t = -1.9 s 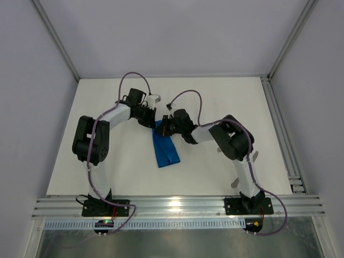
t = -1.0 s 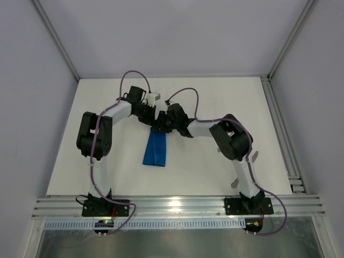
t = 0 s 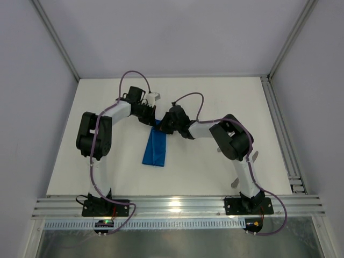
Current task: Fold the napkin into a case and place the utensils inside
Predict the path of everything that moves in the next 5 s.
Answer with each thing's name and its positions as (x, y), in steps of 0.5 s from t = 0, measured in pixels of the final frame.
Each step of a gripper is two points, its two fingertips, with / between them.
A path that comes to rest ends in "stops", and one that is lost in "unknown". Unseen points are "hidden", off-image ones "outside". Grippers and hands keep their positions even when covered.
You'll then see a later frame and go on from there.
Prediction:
blue cloth napkin: (155, 144) (158, 142) (164, 139) (165, 140) (160, 146) (160, 146) (161, 147) (162, 149) stops
robot's left gripper: (156, 126)/(156, 126) (157, 126)/(157, 126) (156, 126)/(157, 127) (152, 123)/(153, 123) (152, 126)/(152, 126) (138, 132)/(141, 133) (138, 134)/(140, 135) (140, 135)/(143, 136) (142, 136)/(144, 137) (141, 129)/(144, 130) (147, 131)/(151, 132)
robot's right gripper: (156, 128)/(156, 128) (158, 126)/(158, 126) (156, 123)/(156, 123) (152, 129)/(152, 129) (147, 135)/(147, 135) (146, 135)/(146, 135) (147, 136)/(147, 136) (148, 138)/(148, 138) stops

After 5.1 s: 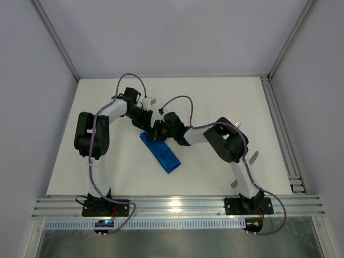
blue cloth napkin: (160, 150) (161, 150) (161, 150) (161, 150) (161, 151) (161, 151) (161, 151) (154, 153) stops
robot's left gripper: (147, 130)/(151, 132) (149, 132)/(149, 132) (149, 132)/(150, 132) (150, 132)/(150, 132) (149, 131)/(151, 132) (146, 118)/(148, 119) (138, 144)/(140, 145) (143, 132)/(144, 132) (143, 129)/(147, 132) (142, 133)/(146, 136) (145, 134)/(145, 134)
robot's right gripper: (146, 139)/(146, 139) (145, 138)/(148, 138) (149, 134)/(153, 134) (147, 134)/(150, 134) (148, 135)/(148, 135) (149, 137)/(149, 137) (149, 137)/(149, 137) (150, 134)/(150, 134) stops

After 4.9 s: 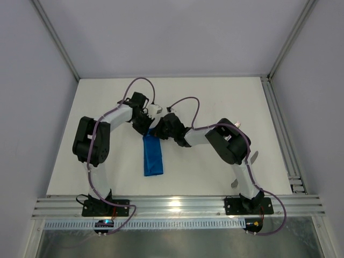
blue cloth napkin: (153, 153) (153, 152) (152, 149) (152, 147) (152, 146) (153, 144) (153, 143) (152, 142) (150, 143) (151, 143) (159, 144)
robot's left gripper: (146, 135)/(146, 135) (147, 132)/(147, 132) (147, 132)/(147, 132) (144, 131)/(147, 132) (142, 131)/(145, 132) (143, 131)/(143, 131) (143, 129)/(143, 129) (143, 128)/(143, 128) (143, 128)/(143, 128) (143, 128)/(143, 128) (143, 131)/(145, 133)
robot's right gripper: (150, 133)/(150, 133) (148, 134)/(148, 134) (146, 132)/(146, 132) (146, 130)/(146, 130) (144, 129)/(144, 129) (144, 127)/(146, 128) (150, 124)/(157, 125) (154, 133)/(158, 134) (148, 135)/(151, 137) (147, 137)/(147, 137) (152, 139)/(152, 139)

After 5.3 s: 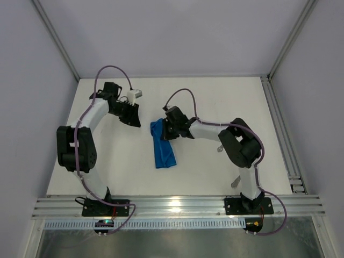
blue cloth napkin: (162, 144) (188, 143) (193, 143) (186, 146) stops
robot's left gripper: (138, 125)/(141, 126) (125, 123)/(127, 124) (121, 123)/(123, 124) (121, 123)/(123, 124) (121, 123)/(123, 124) (157, 125)/(159, 126) (174, 137)/(176, 139) (171, 135)/(173, 138) (166, 114)/(177, 124) (151, 114)/(162, 124) (148, 117)/(159, 127)
robot's right gripper: (162, 138)/(162, 138) (193, 131)/(193, 131) (191, 138)/(191, 138) (178, 146)/(180, 141) (159, 160)/(165, 154) (190, 155)/(190, 155) (190, 166)/(190, 166) (190, 147)/(196, 146) (230, 132)/(246, 142) (237, 152)/(245, 159) (227, 130)/(235, 135)

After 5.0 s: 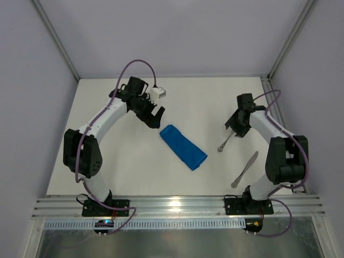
silver fork: (230, 137) (229, 137) (224, 137) (205, 126) (196, 121) (194, 122) (193, 124) (191, 129) (189, 135) (189, 138) (190, 140)
robot's left gripper: (148, 117)/(159, 127) (149, 118)/(160, 128) (155, 122)/(164, 131) (175, 124)/(180, 132) (183, 130)/(187, 136) (183, 134)/(183, 134) (183, 138)/(183, 138) (178, 145)/(178, 145) (175, 149)/(175, 149) stops
robot's right gripper: (228, 129)/(236, 135) (229, 136)/(231, 138) (227, 137)/(227, 137) (205, 125)/(205, 125) (197, 119)/(197, 119) (196, 119)/(196, 119) (191, 121)/(199, 124) (192, 128)/(197, 120) (184, 142)/(183, 134) (188, 142)/(187, 136) (192, 140)/(192, 140)

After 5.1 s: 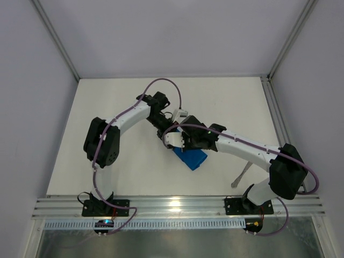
silver fork: (190, 140) (192, 144) (195, 148) (198, 154) (195, 155) (195, 157) (194, 155) (190, 149) (193, 151) stops
robot's left gripper: (175, 148)/(175, 148) (173, 143)/(176, 147) (163, 131)/(171, 139) (161, 126)/(171, 134) (159, 129)/(168, 137) (162, 131)/(168, 136) stops
robot's right gripper: (192, 141)/(192, 141) (193, 146)/(193, 146) (194, 151)/(194, 151) (199, 159)/(199, 159) (195, 161)/(195, 161) (195, 162)/(195, 162) (192, 160)/(192, 160) (190, 153)/(190, 153) (194, 145)/(200, 143) (204, 161)/(206, 161) (204, 158)/(205, 159)

